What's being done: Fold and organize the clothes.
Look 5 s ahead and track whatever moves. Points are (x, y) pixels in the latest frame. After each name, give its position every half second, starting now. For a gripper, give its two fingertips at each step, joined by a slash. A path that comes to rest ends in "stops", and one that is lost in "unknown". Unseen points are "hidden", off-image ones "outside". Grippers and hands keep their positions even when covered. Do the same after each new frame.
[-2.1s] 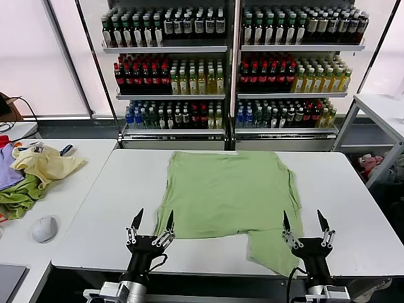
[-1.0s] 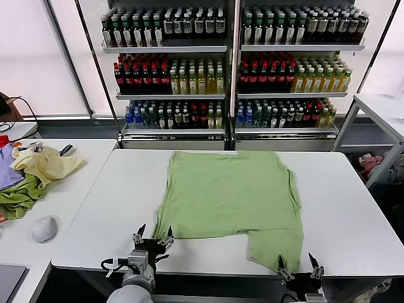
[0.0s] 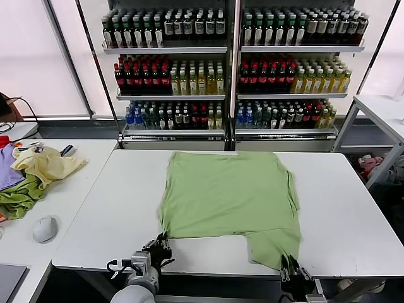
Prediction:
light green shirt: (232, 199) (231, 194) (230, 189) (229, 184) (229, 182) (229, 182) (229, 182) (229, 182) (229, 185) (229, 191) (232, 206)
robot's left gripper: (163, 236)/(166, 236) (163, 225)/(164, 225) (165, 213)/(166, 213) (167, 201)/(168, 202) (168, 194)/(170, 194) (161, 194)/(173, 196) (153, 199)/(176, 201) (158, 202)/(173, 203) (162, 205)/(166, 205) (161, 212)/(164, 212) (160, 236)/(163, 236)
robot's right gripper: (292, 260)/(286, 261) (295, 235)/(293, 235) (296, 206)/(294, 206) (291, 187)/(289, 188) (284, 183)/(282, 184) (289, 188)/(276, 191) (306, 199)/(282, 202) (296, 207)/(283, 207) (291, 209)/(288, 209) (297, 217)/(294, 217) (308, 235)/(305, 236)

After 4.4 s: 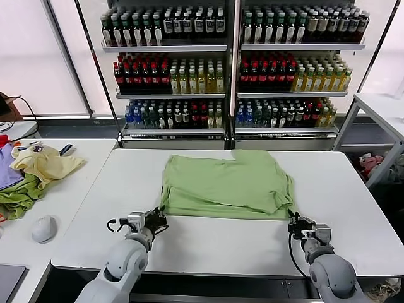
light green shirt: (229, 188) (232, 203) (235, 218) (235, 218) (235, 218) (235, 218) (234, 218) (233, 218) (231, 218) (233, 221) (235, 224)
robot's left gripper: (161, 209)/(164, 209) (160, 230)/(163, 231) (154, 249)/(165, 250) (137, 229)/(162, 230) (146, 198)/(169, 198) (152, 183)/(173, 183) (153, 184)/(173, 184) (162, 188)/(170, 188) (166, 190)/(168, 190) (164, 186)/(165, 186) (165, 194)/(167, 194)
robot's right gripper: (296, 214)/(293, 214) (306, 232)/(303, 232) (317, 237)/(304, 238) (318, 205)/(292, 207) (292, 174)/(269, 176) (280, 162)/(259, 164) (276, 167)/(258, 169) (269, 174)/(263, 174) (266, 174)/(265, 174) (272, 168)/(271, 168) (287, 180)/(286, 180)

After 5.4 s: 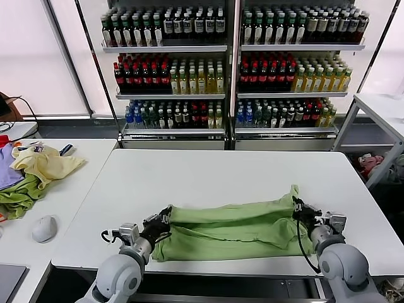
light green shirt: (236, 230) (235, 232) (234, 232) (223, 231) (192, 227) (163, 219) (182, 221) (190, 223) (196, 224) stops
robot's left gripper: (169, 209)/(171, 209) (156, 216)/(172, 218) (150, 233)/(174, 234) (150, 232)/(164, 232) (122, 221)/(124, 221) (102, 188)/(104, 188) (162, 187)/(163, 186) (205, 198)/(208, 197) (205, 200)/(220, 197) (159, 206)/(182, 204) (155, 216)/(175, 217)
robot's right gripper: (296, 200)/(294, 200) (306, 212)/(291, 211) (315, 216)/(289, 215) (315, 213)/(288, 212) (316, 208)/(290, 206) (317, 205)/(291, 204) (320, 204)/(293, 203) (319, 202)/(293, 201) stops

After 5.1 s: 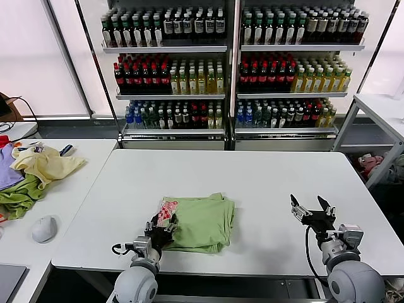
light green shirt: (195, 224) (184, 222) (153, 213) (113, 198) (146, 204) (175, 204) (182, 207) (185, 208) (184, 208) (200, 202) (217, 197)
robot's left gripper: (157, 217)/(174, 218) (163, 218)/(166, 218) (131, 201)/(133, 200) (97, 170)/(100, 170) (156, 191)/(158, 191) (199, 195)/(205, 197) (188, 194)/(209, 198) (126, 203)/(153, 201) (101, 213)/(131, 209) (99, 216)/(129, 212) (103, 218)/(133, 215)
robot's right gripper: (320, 199)/(294, 198) (320, 198)/(294, 197) (319, 196)/(292, 194) (316, 194)/(290, 192) (320, 193)/(293, 191) (319, 192)/(292, 190) (298, 191)/(273, 190) (247, 203)/(224, 204) (223, 212)/(204, 213) (220, 209)/(214, 209) (254, 186)/(250, 186)

